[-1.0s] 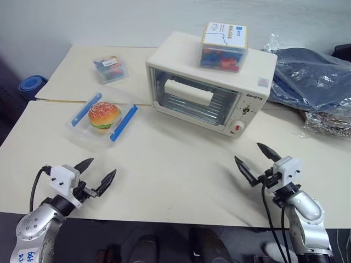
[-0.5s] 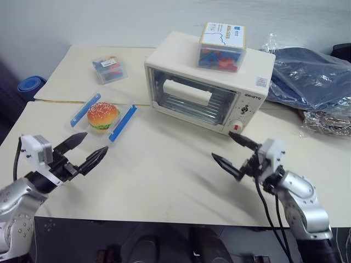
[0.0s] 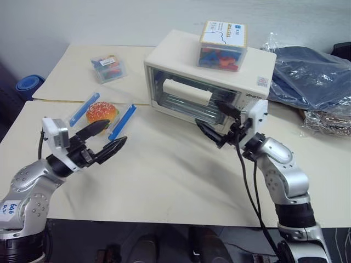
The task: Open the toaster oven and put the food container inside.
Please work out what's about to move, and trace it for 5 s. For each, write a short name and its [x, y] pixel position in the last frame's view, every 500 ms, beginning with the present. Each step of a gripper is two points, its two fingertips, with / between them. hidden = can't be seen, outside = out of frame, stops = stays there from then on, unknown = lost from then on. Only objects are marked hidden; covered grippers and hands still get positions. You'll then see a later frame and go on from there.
glass toaster oven door with white handle: [191, 99] [184, 112] [183, 120] [182, 134] [180, 137] [184, 138] [185, 138] [179, 137] [179, 137] [181, 138] [182, 138]
clear food container with blue latches: [103, 119] [103, 119] [104, 118] [105, 117] [105, 117] [109, 116] [113, 116] [109, 118] [90, 113] [167, 125] [183, 127]
toy hamburger: [104, 116] [104, 116] [105, 115] [105, 115] [105, 115] [110, 114] [114, 114] [110, 117] [75, 115] [159, 123] [176, 123]
left gripper: [110, 120]/[127, 136] [109, 111]/[125, 125] [135, 104]/[140, 111] [152, 124]/[152, 126] [152, 139]/[154, 141] [36, 166]/[61, 163] [60, 136]/[75, 130] [87, 127]/[88, 129] [56, 119]/[58, 122] [138, 106]/[139, 108] [153, 102]/[155, 105]
right gripper: [195, 119]/[215, 102] [183, 151]/[199, 127] [189, 165]/[201, 139] [213, 188]/[224, 162] [230, 158]/[247, 134] [213, 160]/[228, 129] [210, 164]/[223, 134] [210, 166]/[224, 136] [211, 163]/[225, 135] [224, 171]/[239, 145] [220, 172]/[236, 148]

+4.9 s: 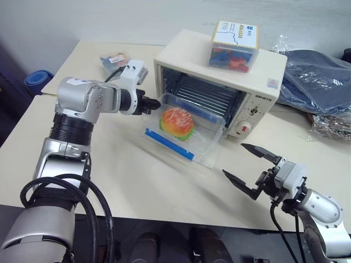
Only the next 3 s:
glass toaster oven door with white handle: [183, 138] [179, 137] [180, 137] [180, 138] [180, 137] [179, 137] [177, 133]
clear food container with blue latches: [183, 128] [182, 127] [189, 114] [197, 101] [197, 98] stops
toy hamburger: [177, 123] [174, 123] [183, 110] [191, 96] [191, 94] stops
left gripper: [160, 102]/[161, 105] [125, 102]/[131, 108] [147, 105]/[151, 109] [169, 107]/[172, 110] [155, 107]/[159, 117] [135, 111]/[143, 132] [117, 108]/[129, 133]
right gripper: [222, 169]/[240, 144] [210, 185]/[217, 167] [205, 153]/[210, 143] [201, 121]/[203, 119] [204, 131]/[205, 129] [206, 151]/[207, 149] [206, 158]/[207, 156]

